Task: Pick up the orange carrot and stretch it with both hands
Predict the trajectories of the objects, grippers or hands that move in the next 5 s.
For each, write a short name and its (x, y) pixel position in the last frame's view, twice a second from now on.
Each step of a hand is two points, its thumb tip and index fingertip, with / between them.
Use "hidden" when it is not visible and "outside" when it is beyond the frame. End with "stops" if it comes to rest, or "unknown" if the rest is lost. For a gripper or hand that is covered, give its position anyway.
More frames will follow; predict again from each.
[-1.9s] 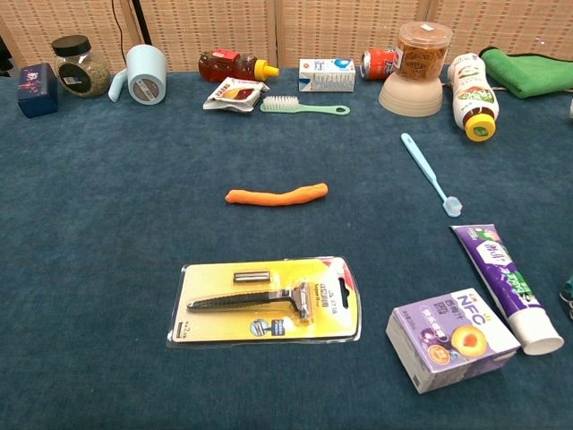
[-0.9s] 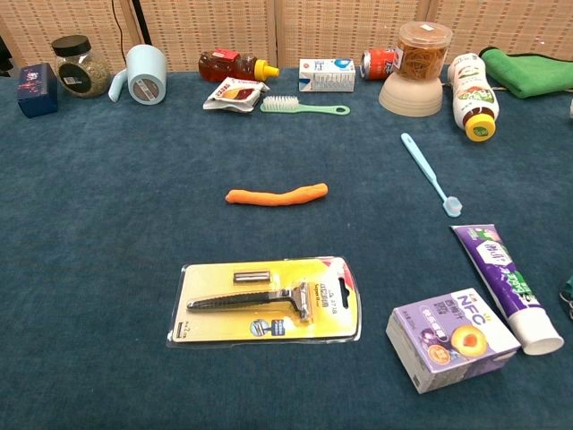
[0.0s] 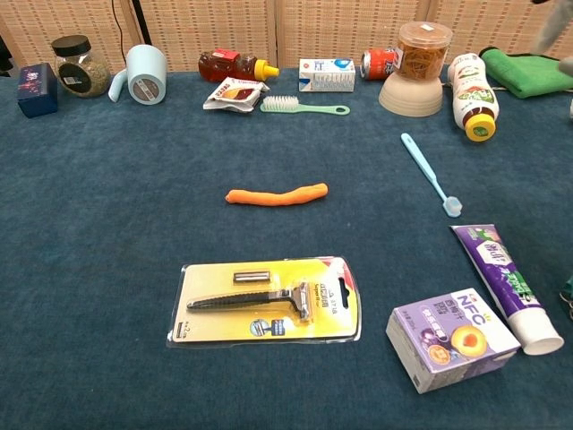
right robot hand: (560, 65)/(537, 51) (439, 99)/(425, 89) (368, 136)/(361, 130) (336, 162)/(333, 157) (320, 179)/(317, 171) (315, 189)/(311, 179) (315, 195)/(312, 185) (312, 197)/(311, 187) (310, 201)/(310, 190) (308, 207)/(311, 196) (304, 209)/(312, 198)

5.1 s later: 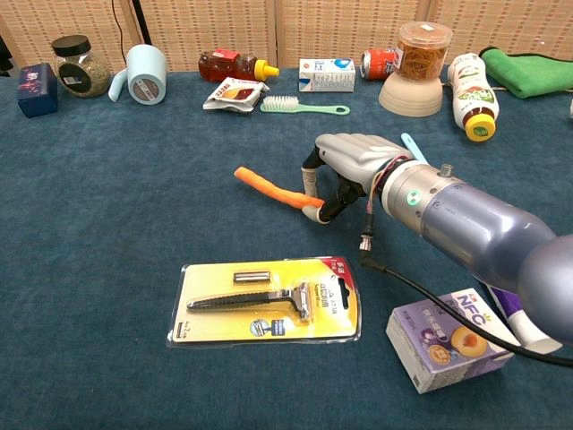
orange clay carrot: (278, 191) (286, 168) (292, 133) (287, 97) (267, 88) (266, 90) (269, 93) (271, 95) (276, 91) (276, 79) (271, 63)
left robot hand: outside outside outside (76, 58)/(116, 36) (158, 73)/(197, 52) (198, 76)/(234, 51) (216, 83)/(247, 65) (226, 87)/(249, 74) (227, 85)/(245, 74) (221, 64)/(237, 59) (194, 31)/(211, 30)
right robot hand: (304, 209)/(312, 198) (312, 188)/(321, 178) (321, 156)/(332, 142) (320, 123)/(333, 108) (297, 113)/(313, 99) (293, 112)/(310, 99) (291, 113)/(308, 99) (289, 112)/(309, 99) (298, 107)/(318, 95) (311, 99)/(329, 86) (335, 96)/(352, 85)

